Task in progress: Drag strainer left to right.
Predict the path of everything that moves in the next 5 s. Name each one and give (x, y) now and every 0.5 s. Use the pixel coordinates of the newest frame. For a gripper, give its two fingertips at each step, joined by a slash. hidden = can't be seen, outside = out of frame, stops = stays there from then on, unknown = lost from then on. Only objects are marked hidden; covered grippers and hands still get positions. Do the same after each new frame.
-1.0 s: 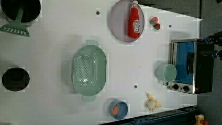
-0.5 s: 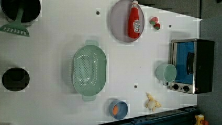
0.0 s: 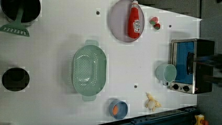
green oval strainer: (89, 70) (89, 70) (89, 70) (91, 70) (92, 70) (97, 69) (106, 68) (118, 67) (131, 67) (141, 65) (146, 66)
black robot gripper: (194, 60)/(202, 78) (153, 61)/(160, 79) (112, 62)/(118, 80) (96, 61)/(101, 79) (96, 59)/(99, 75) (100, 60)/(102, 76) (109, 59)/(111, 75) (122, 58)/(122, 73) (134, 59)/(134, 73) (142, 58)/(142, 72) (146, 59)/(147, 72)

